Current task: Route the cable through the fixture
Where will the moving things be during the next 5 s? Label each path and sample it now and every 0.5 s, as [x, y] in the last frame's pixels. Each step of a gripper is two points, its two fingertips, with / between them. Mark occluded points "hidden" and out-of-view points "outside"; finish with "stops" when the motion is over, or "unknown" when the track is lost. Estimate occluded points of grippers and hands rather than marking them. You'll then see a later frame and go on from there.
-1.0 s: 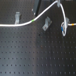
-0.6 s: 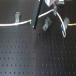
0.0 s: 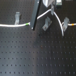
white cable with colored bands: [41, 21] [40, 21] [39, 21] [38, 22] [38, 22] [38, 22] [38, 22] [38, 22] [39, 22] [39, 23] [39, 24]
robot gripper: [52, 15]/[53, 14] [46, 15]/[47, 14] [44, 14]/[45, 14] [42, 15]/[43, 14] [41, 16]/[42, 15] [40, 17]/[41, 16] [40, 17]/[41, 16] [40, 17]/[40, 16] [41, 17]/[41, 16] [42, 18]/[42, 17] [40, 22]/[40, 21]

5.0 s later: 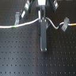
white cable with colored bands: [39, 24] [39, 24] [39, 24] [39, 24] [39, 24] [39, 25] [39, 25] [39, 25] [39, 25] [39, 25] [39, 23]
robot gripper: [40, 22]/[40, 21] [39, 24]/[39, 23] [40, 25]/[40, 24] [39, 25]/[39, 24] [39, 25]/[39, 24] [39, 26]/[39, 26] [39, 28]/[39, 27] [39, 30]/[39, 29] [40, 29]/[40, 28] [40, 27]/[41, 26] [40, 23]/[41, 22]

